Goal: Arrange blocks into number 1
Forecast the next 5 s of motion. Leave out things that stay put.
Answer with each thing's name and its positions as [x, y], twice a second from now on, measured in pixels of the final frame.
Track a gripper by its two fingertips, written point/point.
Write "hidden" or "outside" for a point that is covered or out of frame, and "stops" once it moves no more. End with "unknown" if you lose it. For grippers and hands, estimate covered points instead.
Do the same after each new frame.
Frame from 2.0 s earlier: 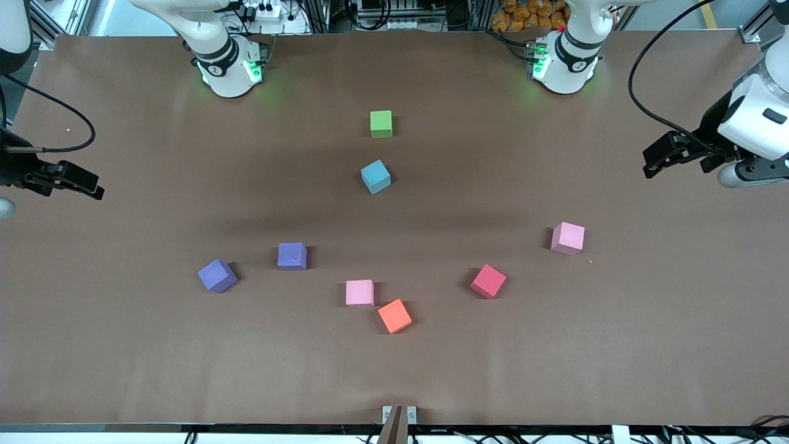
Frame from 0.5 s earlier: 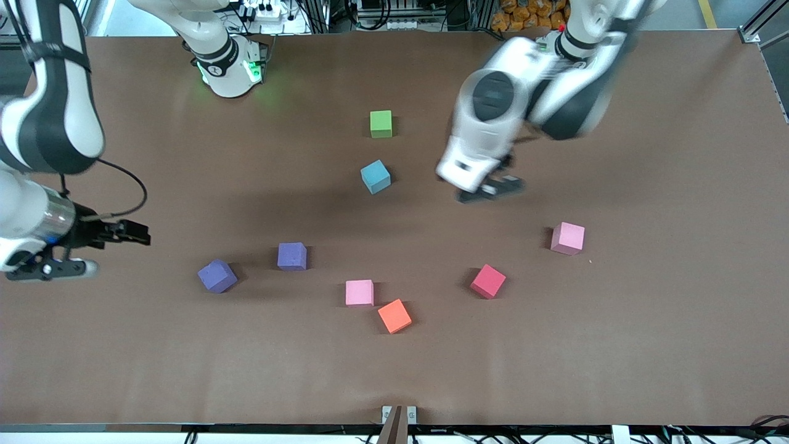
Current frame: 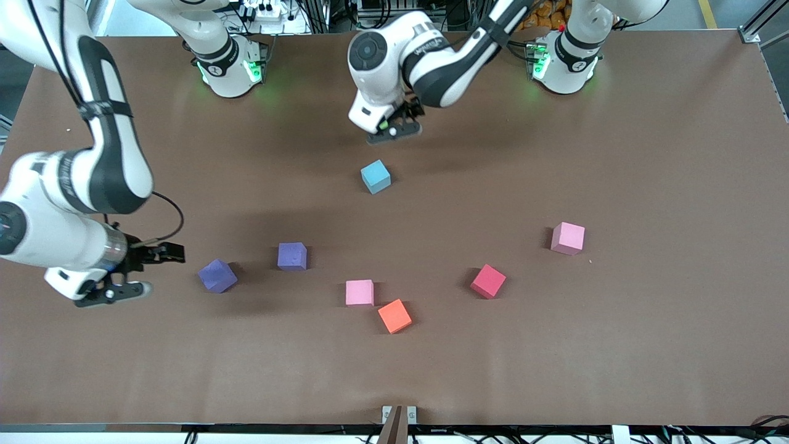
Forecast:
green cube: [381, 123] [381, 123] [381, 123] [380, 124] [380, 124] [377, 128] [372, 135] [368, 138] stops
robot's left gripper: [380, 129]/[412, 121] [365, 117]/[396, 113] [367, 121]/[397, 119] [363, 120]/[392, 118] [370, 123]/[389, 122] [369, 128]/[388, 128] [364, 134]/[382, 135] [358, 137]/[376, 138] [351, 136]/[379, 138] [355, 135]/[385, 134] [380, 165]/[413, 157]
robot's right gripper: [143, 267]/[182, 259] [182, 281]/[217, 272] [193, 285]/[225, 272] [197, 281]/[228, 267] [201, 281]/[229, 268] [206, 280]/[226, 271] [197, 285]/[219, 277] [194, 284]/[218, 279] [197, 279]/[221, 276] [198, 277]/[222, 274] [202, 275]/[226, 271]

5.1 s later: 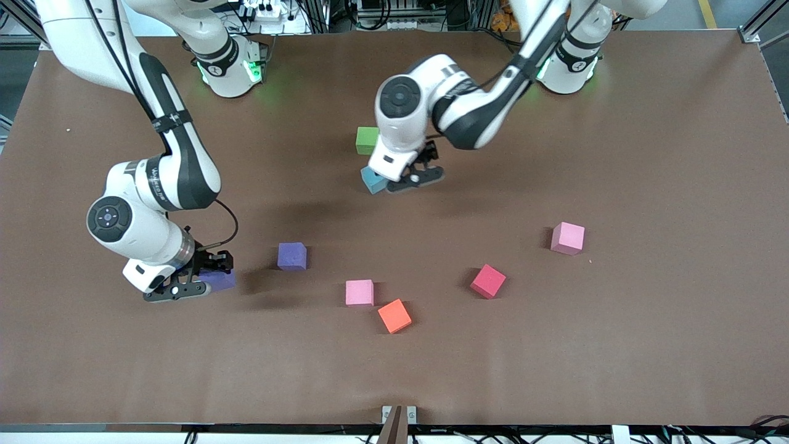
light blue cube: [376, 176] [376, 176] hidden hidden [376, 176] [373, 175] [363, 170] [360, 168] [362, 167] [364, 162] [365, 159]
purple cube: [218, 277] [239, 250] [247, 231] [245, 229] [247, 230] [253, 229] [256, 226] [259, 223] [265, 221] [268, 220] [273, 218]
robot's left gripper: [386, 172]/[420, 163] [397, 189]/[428, 173] [362, 186]/[388, 168] [361, 187]/[386, 169] [363, 183]/[387, 167] [362, 178]/[380, 169] [353, 164]/[372, 161] [349, 165]/[369, 164] [353, 163]/[372, 163] [355, 158]/[374, 158] [355, 155]/[374, 155]
robot's right gripper: [204, 274]/[228, 270] [226, 248]/[249, 245] [235, 226]/[258, 223] [232, 226]/[256, 223] [233, 227]/[257, 224] [240, 224]/[264, 223] [245, 220]/[269, 221] [247, 218]/[270, 219] [253, 215]/[277, 216] [255, 215]/[279, 215] [260, 213]/[284, 213]

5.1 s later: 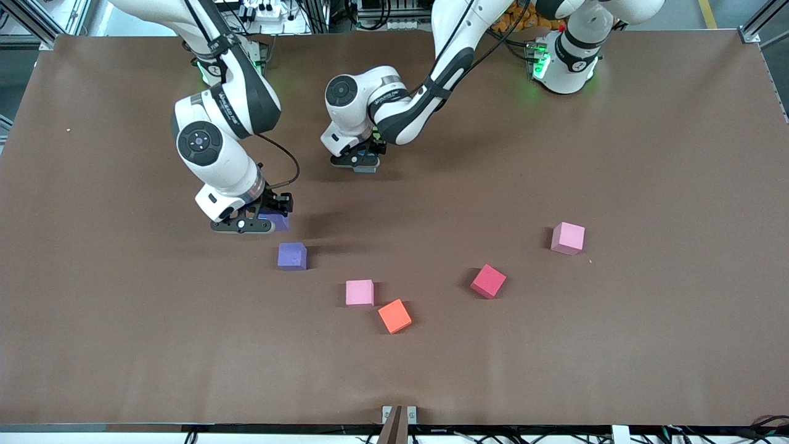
purple cube: [274, 218] [275, 218] [288, 213] [314, 203] [340, 194] [362, 184] [366, 176] stops
robot's left gripper: [355, 155]/[374, 155] [356, 152]/[375, 152] [347, 147]/[378, 147] [382, 198]/[417, 190] [466, 256]/[497, 238] [510, 280]/[536, 257] [517, 287]/[540, 262] [493, 293]/[511, 265] [492, 296]/[509, 268] [486, 297]/[503, 269] [486, 298]/[502, 270]
robot's right gripper: [261, 213]/[285, 213] [263, 212]/[287, 212] [264, 212]/[287, 212] [282, 204]/[305, 204] [326, 190]/[349, 189] [352, 178]/[373, 179] [353, 170]/[374, 171] [356, 167]/[377, 168] [353, 165]/[383, 165] [336, 177]/[368, 181] [294, 207]/[327, 211]

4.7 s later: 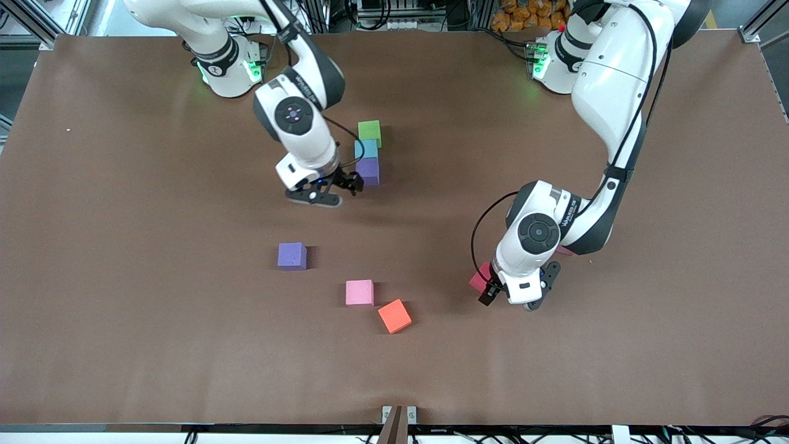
red cube: [488, 281] [488, 281] [488, 281] [487, 280] hidden hidden [369, 208] [367, 197] [366, 192] stops
robot's left gripper: [485, 298]/[502, 270] [484, 298]/[500, 270] [473, 291]/[491, 265] [474, 287]/[487, 271] [445, 273]/[462, 261] [385, 235]/[404, 229] [353, 201]/[374, 201] [356, 195]/[376, 194] [354, 188]/[373, 188] [356, 188]/[376, 188] [347, 185]/[378, 185]
robot's right gripper: [321, 188]/[353, 192] [285, 217]/[318, 220] [269, 244]/[302, 246] [259, 254]/[293, 255] [260, 254]/[293, 256] [265, 256]/[298, 256] [275, 257]/[307, 257] [280, 255]/[312, 254] [285, 255]/[306, 255] [279, 259]/[300, 260] [272, 259]/[293, 260]

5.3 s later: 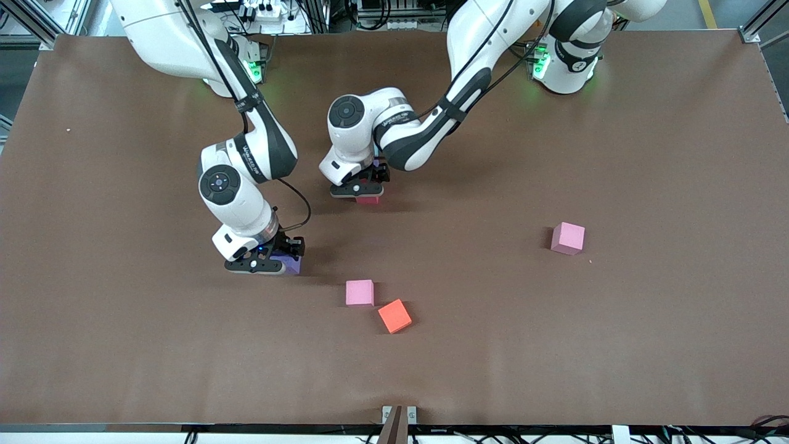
purple cube: [286, 261] [309, 251] [340, 230] [364, 213] [367, 208] stops
robot's left gripper: [345, 185]/[376, 184] [365, 200]/[401, 193] [449, 261]/[485, 247] [539, 289]/[572, 268] [595, 271]/[626, 247] [565, 219]/[599, 198] [561, 196]/[601, 182] [593, 185]/[640, 176] [643, 164]/[697, 158] [659, 156]/[713, 152] [654, 152]/[708, 148]
robot's right gripper: [275, 257]/[296, 257] [298, 245]/[318, 247] [330, 226]/[351, 226] [355, 207]/[375, 207] [357, 205]/[376, 204] [353, 204]/[380, 203] [333, 215]/[367, 216] [256, 221]/[295, 220] [176, 221]/[220, 222] [96, 201]/[140, 207] [57, 195]/[106, 197]

